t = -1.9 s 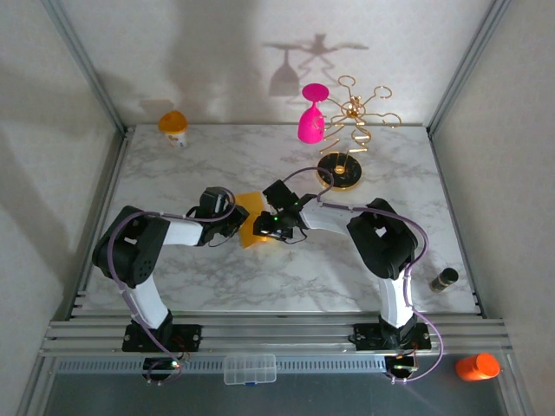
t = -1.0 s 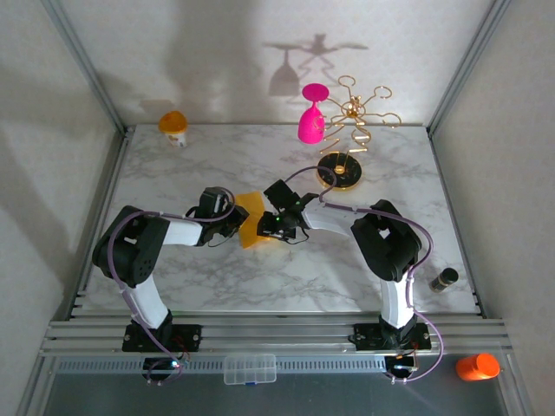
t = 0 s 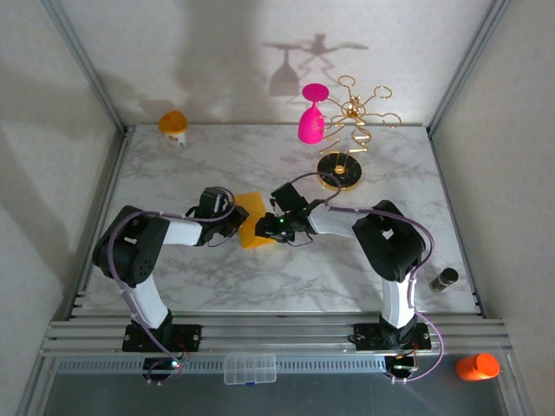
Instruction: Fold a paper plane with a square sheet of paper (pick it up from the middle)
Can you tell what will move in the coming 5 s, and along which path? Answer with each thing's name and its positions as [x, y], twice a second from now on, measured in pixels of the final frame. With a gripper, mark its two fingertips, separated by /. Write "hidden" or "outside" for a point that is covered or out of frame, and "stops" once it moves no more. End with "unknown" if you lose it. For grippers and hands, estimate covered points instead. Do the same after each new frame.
folded orange paper: [253, 220] [253, 220] [254, 220] [255, 220] [262, 222] [271, 225] stops
robot's left gripper: [244, 219]/[247, 216] [245, 219]/[247, 216] [245, 219]/[248, 216] [245, 219]/[248, 216] [246, 217]/[253, 210] [261, 215]/[266, 211] stops
robot's right gripper: [257, 235]/[266, 238] [257, 222]/[265, 225] [260, 230]/[266, 233] [265, 233]/[267, 234] [277, 234]/[277, 234] [283, 239]/[284, 239] [277, 234]/[277, 234] [270, 233]/[270, 233] [268, 232]/[268, 232] stops

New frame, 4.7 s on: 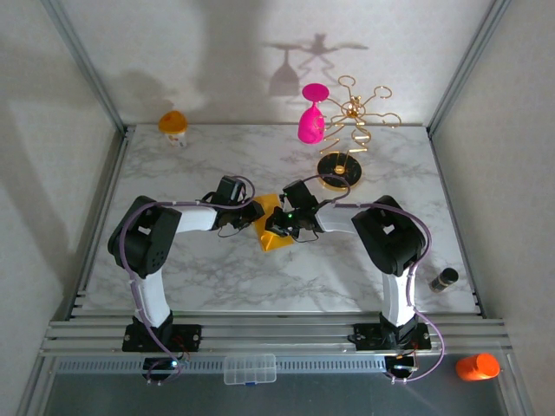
robot's left gripper: [259, 217]/[263, 214] [259, 217]/[263, 214] [259, 217]/[263, 214] [259, 217]/[262, 214] [259, 217]/[262, 214] [259, 217]/[262, 214] [246, 208]/[251, 204] [239, 210]/[243, 205] [256, 219]/[258, 218] [262, 222]/[263, 222] [261, 225]/[261, 225]

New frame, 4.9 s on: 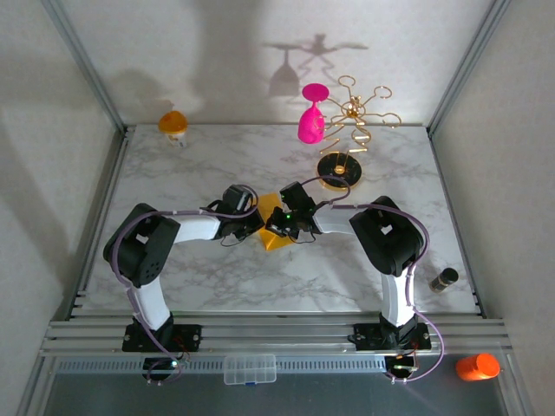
robot's left gripper: [261, 225]/[261, 225] [262, 223]/[263, 223] [263, 222]/[263, 222] [264, 220]/[266, 219] [269, 238]/[272, 236] stops
robot's right gripper: [268, 230]/[268, 230] [271, 222]/[272, 222] [275, 221]/[275, 221] [280, 222]/[280, 222] [280, 222]/[280, 222] [280, 222]/[280, 222] [280, 222]/[280, 222] [281, 219]/[281, 219] [272, 227]/[273, 227] [283, 223]/[283, 224] [300, 211]/[301, 212]

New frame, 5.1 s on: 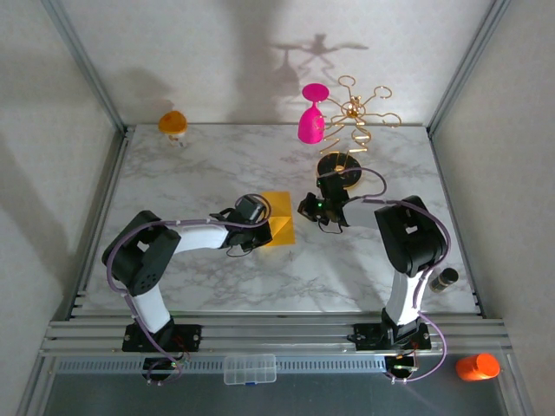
robot's left gripper: [268, 239]/[268, 239] [268, 238]/[268, 238] [275, 231]/[275, 230] [279, 231]/[280, 230] [276, 231]/[277, 231] [280, 226]/[280, 226] [277, 228]/[277, 228] [266, 232]/[266, 232] [256, 238]/[257, 238] [266, 229]/[266, 229] [266, 228]/[266, 228]
robot's right gripper: [300, 211]/[300, 211] [282, 221]/[283, 221] [284, 219]/[284, 219] [284, 219]/[284, 219] [284, 219]/[285, 219] [285, 219]/[285, 219] [285, 219]/[285, 219] [285, 219]/[285, 219] [285, 219]/[285, 219] [285, 219]/[285, 219] [286, 211]/[286, 211]

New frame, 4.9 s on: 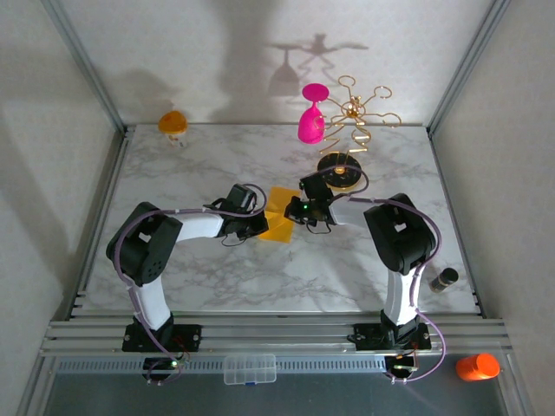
robot's left gripper: [266, 228]/[266, 228] [266, 228]/[266, 228] [265, 229]/[266, 229] [266, 229]/[266, 229] [266, 237]/[267, 237] [271, 237]/[272, 236] [260, 247]/[261, 247] [270, 216]/[271, 216] [267, 221]/[267, 221] stops
robot's right gripper: [287, 216]/[287, 216] [277, 216]/[277, 216] [279, 220]/[279, 220] [290, 212]/[291, 212] [280, 225]/[280, 225] [280, 225]/[280, 225] [279, 225]/[280, 225] [277, 215]/[283, 218] [286, 223]/[294, 229] [283, 223]/[289, 229] [281, 222]/[288, 228]

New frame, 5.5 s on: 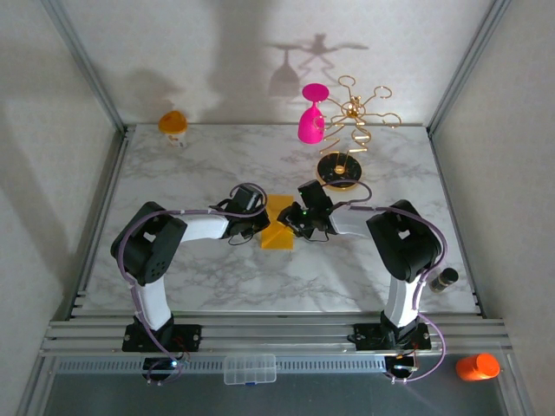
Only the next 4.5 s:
folded orange paper: [277, 223] [276, 214] [275, 205] [274, 197] [271, 191] [269, 190] hidden hidden [243, 210] [242, 209]
robot's left gripper: [265, 222]/[265, 222] [265, 222]/[265, 222] [256, 215]/[260, 212] [244, 213]/[259, 196] [259, 202]/[266, 192] [262, 196]/[263, 195] [242, 189]/[242, 189] [237, 204]/[237, 204] [242, 209]/[262, 207] [183, 214]/[205, 194]
robot's right gripper: [279, 222]/[285, 228] [276, 224]/[280, 227] [278, 225]/[278, 225] [274, 195]/[274, 196] [271, 194]/[271, 194] [273, 195]/[274, 196] [291, 188]/[306, 195] [312, 189]/[332, 199] [308, 200]/[324, 210] [241, 214]/[252, 217]

